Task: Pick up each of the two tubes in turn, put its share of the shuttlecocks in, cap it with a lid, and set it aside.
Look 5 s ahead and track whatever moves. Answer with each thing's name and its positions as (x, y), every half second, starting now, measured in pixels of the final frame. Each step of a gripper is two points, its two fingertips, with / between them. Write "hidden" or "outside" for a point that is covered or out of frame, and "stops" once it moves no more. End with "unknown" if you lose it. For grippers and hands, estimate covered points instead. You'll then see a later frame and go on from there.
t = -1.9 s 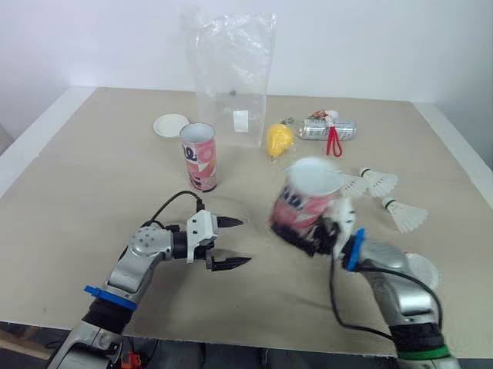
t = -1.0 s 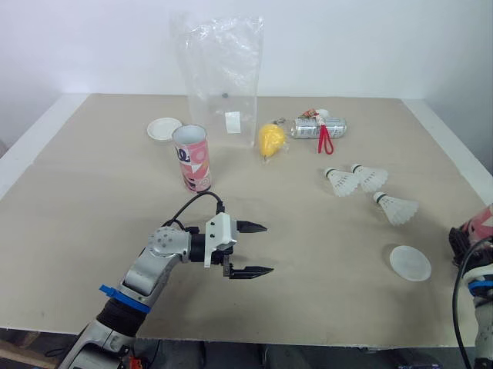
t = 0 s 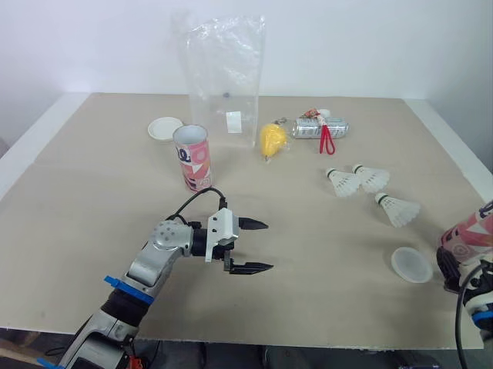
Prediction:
pink patterned tube: (477, 234) (477, 235) (479, 250) stops
pink patterned tube: (195, 158) (195, 158) (202, 157) (202, 157) (202, 157) (200, 154) (197, 152) (230, 176) (268, 211) (272, 215) (275, 218)
left gripper: (269, 226)/(273, 266) (255, 214)/(265, 250) (234, 201)/(252, 230) (193, 192)/(219, 207) (183, 180)/(215, 189) (183, 169)/(220, 178) (183, 168)/(216, 175) (212, 184)/(231, 201) (248, 211)/(252, 241) (251, 215)/(254, 246) (253, 218)/(255, 248)
right gripper: (471, 235)/(440, 248) (392, 221)/(366, 245) (308, 211)/(295, 245) (280, 194)/(273, 228) (283, 194)/(276, 227) (290, 194)/(279, 227) (290, 196)/(279, 228) (317, 187)/(295, 209) (357, 190)/(324, 195) (354, 184)/(323, 188) (349, 179)/(327, 183)

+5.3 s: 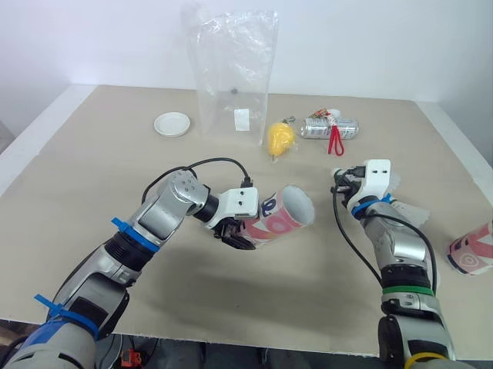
white shuttlecock: (350, 183) (330, 184) (311, 184) (295, 184) hidden hidden hidden hidden hidden hidden hidden
white shuttlecock: (407, 214) (407, 214) (407, 214) (407, 214) (407, 214) (407, 214) (407, 214) (407, 211) (409, 210) (418, 196) (365, 183)
left gripper: (253, 218)/(256, 248) (253, 216)/(257, 246) (254, 214)/(257, 245) (255, 213)/(258, 244) (257, 215)/(261, 245) (259, 216)/(263, 247) stops
right gripper: (345, 177)/(334, 183) (326, 178)/(320, 190) (307, 180)/(305, 197) (302, 184)/(301, 204) (355, 201)/(339, 214) (409, 218)/(378, 223) (426, 218)/(389, 217) (417, 207)/(381, 203) (405, 207)/(389, 205) (410, 196)/(401, 196) (359, 189)/(352, 195)

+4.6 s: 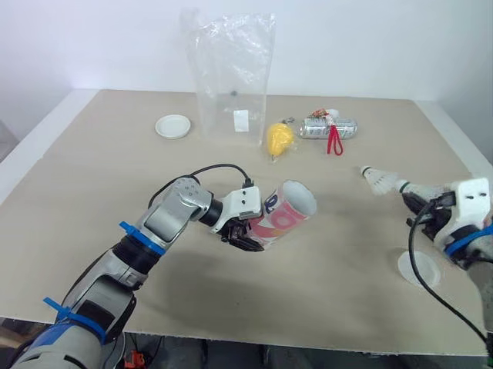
pink patterned tube: (479, 250) (479, 250) (479, 250) (479, 250) (479, 250) (479, 250) (479, 250) (478, 248) (476, 244) (474, 241) (474, 241)
white shuttlecock: (420, 193) (352, 181) (323, 182) hidden hidden hidden hidden hidden hidden hidden hidden
white shuttlecock: (381, 181) (381, 181) (381, 181) (381, 181) (381, 181) (381, 181) (379, 181) (378, 179) (378, 178) (355, 168) (325, 170)
right gripper: (411, 193)/(403, 194) (346, 189)/(340, 195) (320, 192)/(315, 200) (335, 155)/(326, 189) (368, 156)/(344, 181) (384, 175)/(353, 181) (380, 175)/(351, 179) (376, 174)/(353, 178) (373, 174)/(360, 177) (350, 171)/(343, 176) (324, 180)/(318, 188)

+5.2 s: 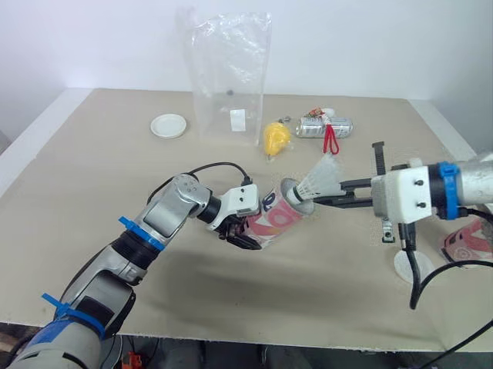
pink patterned tube: (475, 243) (475, 243) (479, 250) hidden hidden hidden (480, 251) (483, 254) hidden hidden (484, 255)
pink patterned tube: (277, 213) (278, 214) (281, 215) (283, 215) (281, 214) (279, 214) (281, 214) (282, 214) (285, 215) (290, 217) (293, 219)
white shuttlecock: (318, 182) (293, 204) (297, 206) hidden hidden hidden (292, 205) (287, 203) (288, 203) (292, 205) (295, 207)
translucent round lid: (416, 268) (416, 268) (416, 268) (419, 270) (419, 270) (417, 269) (421, 271) (424, 274) stops
left gripper: (257, 218)/(262, 248) (258, 218)/(263, 248) (259, 218)/(263, 249) (261, 218)/(265, 249) (260, 218)/(265, 248) (259, 218)/(264, 248) (263, 217)/(269, 248) (273, 217)/(283, 248) (279, 218)/(290, 248) (282, 219)/(294, 250) (284, 221)/(296, 252)
right gripper: (319, 192)/(313, 201) (327, 141)/(323, 194) (313, 166)/(313, 181) (289, 199)/(291, 205) (272, 217)/(275, 221) (274, 213)/(277, 217) (297, 196)/(300, 202) (340, 204)/(346, 215) (375, 224)/(375, 240) (405, 252)/(391, 273) (412, 269)/(393, 290)

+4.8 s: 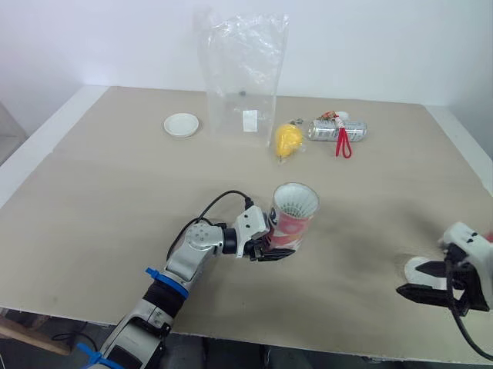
translucent round lid: (426, 275) (424, 274) (421, 268) (406, 250) (349, 188) (310, 190) (303, 197) (302, 198) stops
right gripper: (415, 268)/(396, 290) (408, 271)/(389, 291) (408, 274)/(404, 279) (397, 258)/(394, 261) (351, 206)/(352, 212) (318, 206)/(320, 212) (313, 212)/(315, 218) (311, 213)/(314, 219) (305, 207)/(319, 228) (303, 170)/(307, 192) (300, 177)/(300, 185)

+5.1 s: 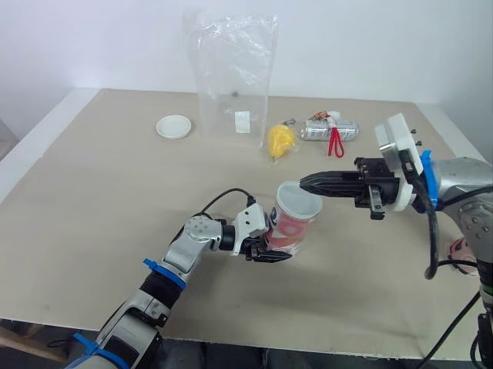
pink patterned tube: (292, 218) (291, 218) (291, 219) (293, 220) (292, 219) (287, 218) (288, 218) (285, 217) (279, 216) (273, 216) (264, 214)
translucent round lid: (299, 200) (297, 200) (296, 202) (298, 203) (297, 201) (294, 198) (296, 199) (293, 198) (287, 197) (278, 197) (268, 195)
left gripper: (280, 223)/(292, 256) (280, 222)/(292, 255) (280, 222)/(292, 255) (282, 223)/(293, 256) (281, 222)/(292, 255) (279, 219)/(289, 252) (275, 219)/(283, 256) (263, 221)/(270, 255) (254, 224)/(259, 259) (249, 224)/(255, 258) (246, 221)/(252, 255)
right gripper: (300, 181)/(300, 185) (288, 195)/(289, 199) (285, 200)/(286, 205) (288, 202)/(289, 206) (298, 194)/(299, 198) (336, 179)/(333, 189) (309, 231)/(297, 263) (291, 234)/(280, 266) (281, 227)/(269, 257) (271, 223)/(256, 252) (262, 220)/(246, 249)

